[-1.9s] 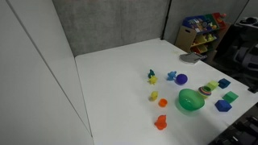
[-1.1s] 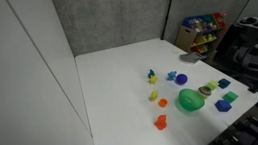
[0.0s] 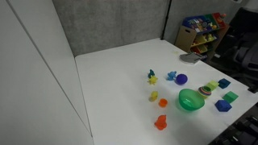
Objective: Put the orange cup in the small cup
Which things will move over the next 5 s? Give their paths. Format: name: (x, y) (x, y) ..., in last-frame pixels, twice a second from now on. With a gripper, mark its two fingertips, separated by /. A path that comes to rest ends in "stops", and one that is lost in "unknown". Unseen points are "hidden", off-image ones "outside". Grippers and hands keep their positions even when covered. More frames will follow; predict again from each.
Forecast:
small orange cup: (163, 103) (163, 103) (163, 103) (163, 103) (163, 103) (163, 103) (163, 103) (163, 102) (163, 102) (165, 93) (169, 84)
gripper: (224, 55)/(215, 62) (204, 65)/(194, 72) (190, 74)/(181, 81) (186, 79)/(178, 85) (184, 84)/(175, 91) (176, 90)/(168, 97) (172, 95)/(165, 103) (167, 96)/(161, 104) (165, 98)/(161, 103) (163, 93)/(159, 97) (170, 81)/(165, 85)

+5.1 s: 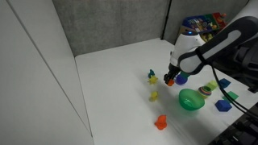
small orange cup: (170, 82) (186, 75) (200, 77) (206, 82) (210, 86) (211, 86) (210, 86) (208, 87) stops
gripper: (172, 80)/(167, 83) (187, 74)/(182, 76) (202, 76)/(196, 78) (211, 81)/(205, 83) (212, 84)/(207, 86) (213, 84)/(207, 86) (212, 85)/(206, 86) (213, 83)/(204, 86) (210, 83)/(201, 86) (204, 82)/(196, 84) (205, 84)/(197, 86)

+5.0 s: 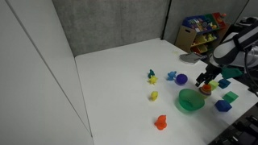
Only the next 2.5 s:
gripper: (205, 84)/(197, 86) (207, 86)/(198, 88) (208, 86)/(200, 88) (211, 85)/(202, 87) (210, 82)/(202, 84) (212, 71)/(202, 74)

